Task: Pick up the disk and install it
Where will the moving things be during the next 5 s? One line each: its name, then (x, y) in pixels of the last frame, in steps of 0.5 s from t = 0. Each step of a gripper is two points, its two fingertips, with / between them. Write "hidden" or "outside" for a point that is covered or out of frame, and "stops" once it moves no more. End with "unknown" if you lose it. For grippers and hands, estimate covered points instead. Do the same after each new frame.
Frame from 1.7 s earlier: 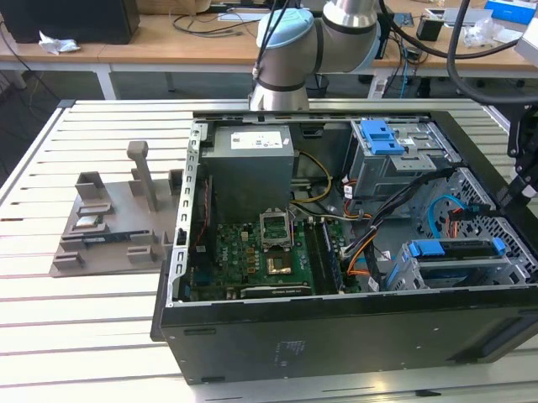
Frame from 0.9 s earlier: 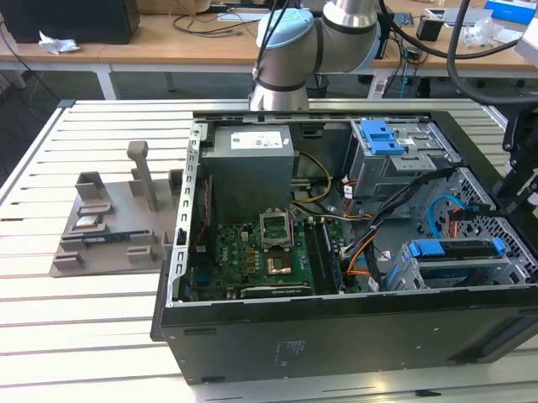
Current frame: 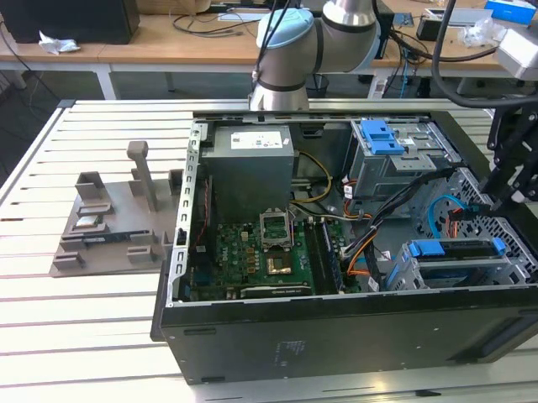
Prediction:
gripper: (486, 193)/(498, 210) (476, 194)/(487, 211) (471, 199)/(481, 216) (470, 201)/(480, 218) (473, 208)/(476, 212) (478, 215)/(481, 219) (479, 226)/(482, 230) (475, 231)/(478, 236) (472, 234)/(474, 238) stops

